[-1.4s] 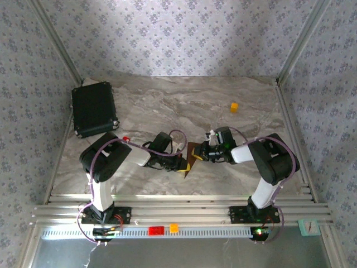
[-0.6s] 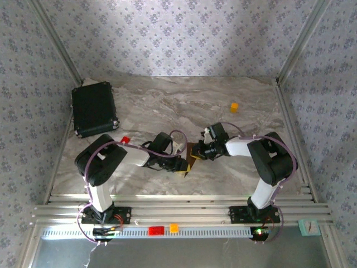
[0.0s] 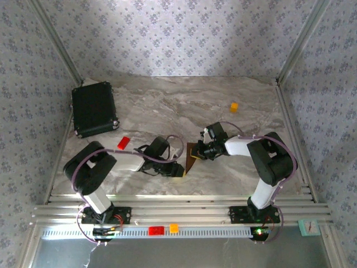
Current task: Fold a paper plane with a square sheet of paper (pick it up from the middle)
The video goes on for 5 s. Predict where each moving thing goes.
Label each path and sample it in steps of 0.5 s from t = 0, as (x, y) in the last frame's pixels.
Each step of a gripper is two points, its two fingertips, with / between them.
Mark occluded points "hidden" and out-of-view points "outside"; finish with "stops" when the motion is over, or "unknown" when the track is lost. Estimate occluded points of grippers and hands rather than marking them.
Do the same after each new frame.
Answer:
robot's left gripper: (181, 175)/(185, 175) (187, 162)/(187, 162) (193, 164)/(193, 164) (190, 171)/(190, 171) (185, 180)/(185, 180) (181, 173)/(181, 173) (192, 162)/(192, 162) (188, 166)/(189, 166) (187, 169)/(187, 169) stops
robot's right gripper: (191, 155)/(193, 156) (191, 155)/(193, 156) (191, 155)/(193, 156) (191, 155)/(193, 156) (191, 156)/(192, 156) (191, 156)/(192, 156) (191, 155)/(192, 156) (192, 155)/(194, 156) (196, 149)/(198, 150) (193, 154)/(193, 154) (192, 157)/(193, 157)

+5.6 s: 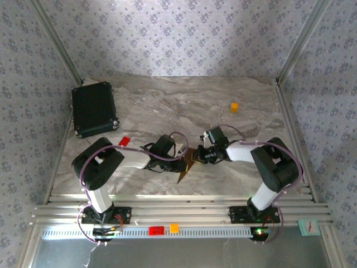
robot's left gripper: (186, 170)/(186, 170) (186, 170)/(186, 170) (186, 170)/(186, 170) (186, 170)/(186, 170) (181, 172)/(181, 172) (191, 164)/(191, 164) (184, 174)/(185, 174) (187, 168)/(189, 168) (186, 174)/(187, 174) (175, 181)/(176, 181) (188, 164)/(189, 164)
robot's right gripper: (193, 159)/(193, 159) (200, 152)/(200, 152) (207, 146)/(207, 146) (193, 153)/(193, 154) stops

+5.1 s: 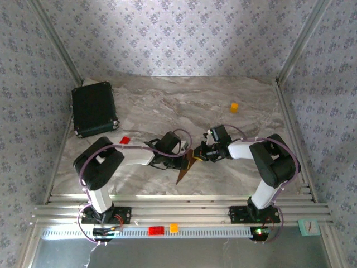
robot's left gripper: (187, 166)/(188, 166) (187, 167)/(187, 167) (187, 167)/(187, 167) (187, 167)/(187, 167) (187, 167)/(187, 167) (187, 167)/(187, 167) (184, 163)/(186, 163) (172, 156)/(176, 155) (179, 156)/(183, 155) (183, 153)/(187, 152) (184, 152)/(184, 152)
robot's right gripper: (194, 156)/(194, 156) (191, 155)/(192, 155) (199, 154)/(200, 154) (204, 146)/(204, 146) (199, 153)/(199, 153) (207, 147)/(207, 147) (212, 138)/(219, 141) (215, 144)/(223, 148) (205, 155)/(211, 157) (195, 163)/(199, 164) (194, 161)/(200, 164)

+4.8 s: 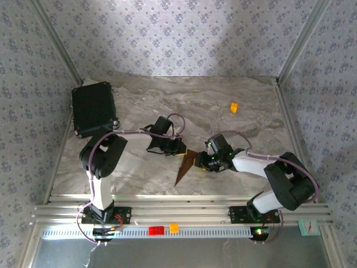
brown folded paper: (187, 163) (182, 161) (178, 159) (174, 159) (175, 162) stops
robot's left gripper: (186, 153)/(187, 153) (177, 144)/(178, 144) (174, 145)/(174, 145) (174, 146)/(174, 146) (169, 153)/(176, 152) (168, 168)/(176, 168) (172, 168)/(180, 169) (169, 167)/(177, 168) (169, 167)/(178, 169) (170, 168)/(178, 170) (169, 166)/(178, 168)
robot's right gripper: (195, 164)/(198, 166) (189, 155)/(197, 159) (175, 154)/(183, 158) (181, 159)/(183, 160) stops

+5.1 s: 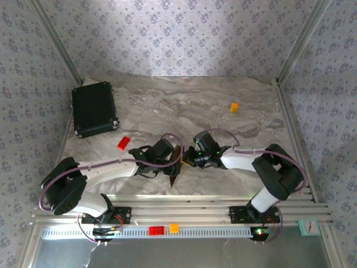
brown folded paper: (176, 163) (176, 163) (176, 163) (176, 163) (176, 163) (175, 163) (174, 159) (171, 149) (172, 149) stops
robot's left gripper: (168, 166)/(178, 168) (169, 168)/(178, 170) (171, 169)/(178, 171) (171, 168)/(176, 170) (171, 168)/(175, 169) (172, 169)/(175, 170) (174, 167)/(174, 168) (171, 152)/(171, 152) (169, 153)/(172, 153) (168, 153)/(173, 153) (167, 153)/(175, 153)
robot's right gripper: (182, 160)/(183, 160) (182, 160)/(183, 161) (182, 160)/(183, 161) (181, 160)/(182, 160) (181, 160)/(181, 160) (181, 160)/(182, 161) (182, 156)/(186, 159) (200, 154)/(207, 159) stops

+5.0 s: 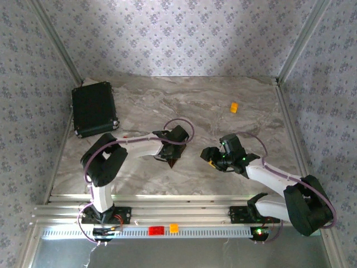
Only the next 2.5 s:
robot's left gripper: (167, 153)/(175, 153) (164, 154)/(173, 154) (155, 146)/(168, 145) (92, 143)/(112, 135) (92, 139)/(112, 134) (97, 133)/(116, 130)
robot's right gripper: (201, 156)/(209, 162) (205, 154)/(212, 160) (220, 140)/(231, 147) (246, 134)/(261, 138) (238, 132)/(254, 132) (239, 127)/(258, 128)

